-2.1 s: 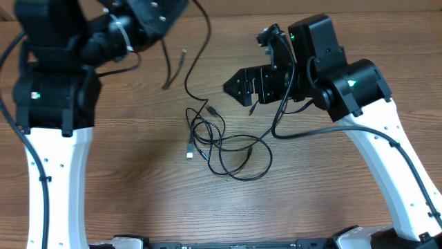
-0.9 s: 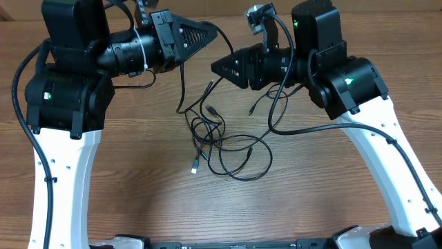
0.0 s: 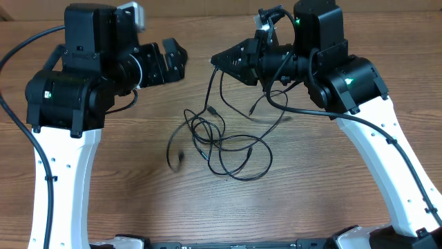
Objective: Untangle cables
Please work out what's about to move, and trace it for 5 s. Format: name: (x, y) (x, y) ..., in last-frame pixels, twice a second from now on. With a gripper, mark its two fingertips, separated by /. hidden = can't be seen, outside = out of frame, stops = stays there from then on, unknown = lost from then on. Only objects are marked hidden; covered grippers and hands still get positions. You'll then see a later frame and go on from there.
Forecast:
short black USB cable: (211, 114) (215, 111) (209, 111) (203, 112) (202, 113) (200, 110) (193, 81) (184, 39) (175, 41) (111, 45) (92, 59)
robot's left gripper: (147, 64)/(186, 56) (181, 65)/(210, 76) (192, 70)/(211, 82) (199, 70)/(213, 80) (203, 71)/(210, 76) (208, 69)/(208, 69) (191, 31)/(191, 31) outside outside (80, 10)/(81, 10) outside/(7, 38)
robot's right gripper: (216, 63)/(216, 63) (214, 55)/(214, 55) (218, 50)/(218, 50) (211, 56)/(211, 56) (206, 61)/(206, 61) (208, 62)/(208, 62) (221, 45)/(238, 70) (251, 66)/(276, 88) (257, 82)/(285, 101) (260, 93)/(291, 112) (264, 94)/(295, 113)

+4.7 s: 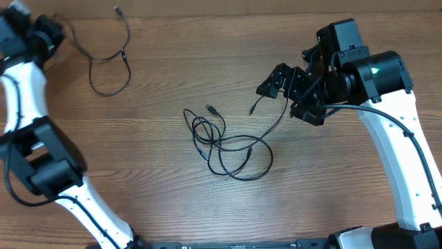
short black USB cable: (102, 54) (87, 61) (87, 61) (87, 61) (87, 61) (62, 57) (44, 55) stops
robot's left gripper: (55, 28)/(55, 28) outside/(7, 42) (85, 63)/(105, 42) (77, 72)/(102, 52) (63, 70)/(69, 65) (21, 32)/(22, 31) (26, 75)/(41, 50) (79, 87)/(94, 66) (177, 104)/(200, 92) (190, 116)/(211, 110) (193, 110)/(201, 108)
robot's right gripper: (260, 94)/(291, 113) (264, 94)/(296, 113) (261, 101)/(293, 118) (253, 107)/(287, 120) (253, 108)/(287, 121) (254, 109)/(288, 122) (254, 109)/(288, 122) (262, 106)/(297, 118) (289, 105)/(324, 120) stops

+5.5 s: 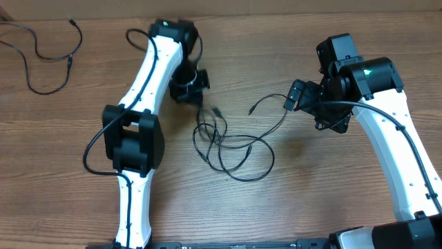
black cable with slim plug: (233, 129) (243, 59) (247, 67) (208, 44) (202, 70) (207, 77) (210, 76) (207, 71) (212, 90) (218, 108) (216, 127)
black cable with silver plug: (231, 152) (240, 89) (237, 150) (230, 180) (229, 184) stops
robot's left gripper: (202, 107)/(202, 107) (243, 20)/(243, 20) outside outside outside (180, 13)/(180, 13) outside outside outside (163, 6)/outside (148, 58)/(163, 34)
robot's right gripper: (288, 107)/(323, 123) (276, 107)/(311, 121) (266, 107)/(301, 118) (268, 111)/(303, 122) (239, 99)/(268, 99) (198, 93)/(224, 73) (197, 90)/(215, 79) (202, 87)/(211, 83) (198, 87)/(214, 79) (204, 87)/(204, 87) (202, 85)/(202, 85)

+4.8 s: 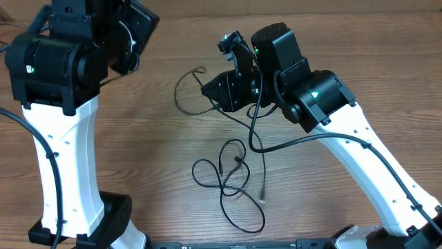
black cable with slim plug: (221, 119) (211, 134) (211, 134) (211, 134) (211, 134) (207, 126) (196, 104) (180, 86) (143, 78) (106, 70) (74, 69)
robot's left gripper: (138, 42)/(150, 17) (151, 64)/(170, 38) (167, 71)/(202, 58) (173, 113)/(199, 107) (173, 126)/(197, 122) (174, 127)/(193, 123) (181, 125)/(181, 125) (121, 16)/(121, 16) outside outside outside
robot's right gripper: (205, 91)/(206, 91) (222, 76)/(226, 74) (241, 90)/(272, 95) (273, 87)/(303, 100) (272, 88)/(302, 102) stops

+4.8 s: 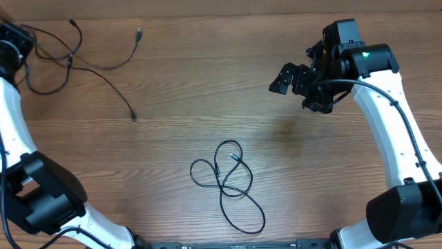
black cable with slim plug: (84, 65) (58, 74) (52, 77) stops
black cable with silver plug: (228, 185) (228, 185) (228, 185) (228, 185) (228, 185) (242, 128) (252, 98) (254, 98) (248, 100) (224, 105) (224, 105)
robot's left gripper: (29, 33)/(30, 33) outside (135, 91)/(160, 75) (139, 103)/(172, 93) (126, 107)/(158, 94) (139, 109)/(171, 97) (143, 108)/(176, 97) (126, 111)/(157, 95) (126, 111)/(156, 95) (174, 102)/(195, 84) (181, 97)/(190, 86)
robot's right gripper: (273, 90)/(302, 104) (273, 91)/(303, 105) (267, 105)/(298, 118) (234, 179)/(267, 179) (236, 188)/(249, 192) (250, 43)/(250, 43) (267, 93)/(303, 101) (215, 139)/(241, 128) (231, 144)/(234, 142) (197, 112)/(197, 112) (185, 102)/(185, 102)

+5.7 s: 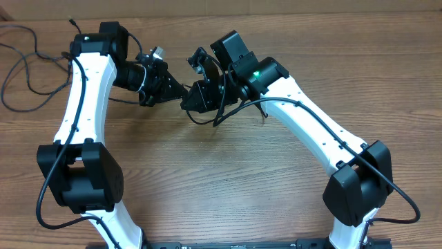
black cable with silver plug: (224, 105) (193, 81) (162, 56) (131, 57) (98, 94) (65, 132) (44, 153) (32, 163) (29, 170) (42, 173) (50, 174)
robot's left gripper: (186, 93)/(187, 93) (180, 84)/(180, 84) outside outside outside (1, 44)/(1, 44) outside outside (50, 181)/(50, 177) (74, 157)/(69, 131) (14, 173)/(17, 145)
robot's right gripper: (185, 106)/(185, 106) (198, 102)/(226, 103) (277, 86)/(305, 100) (272, 89)/(301, 101) stops

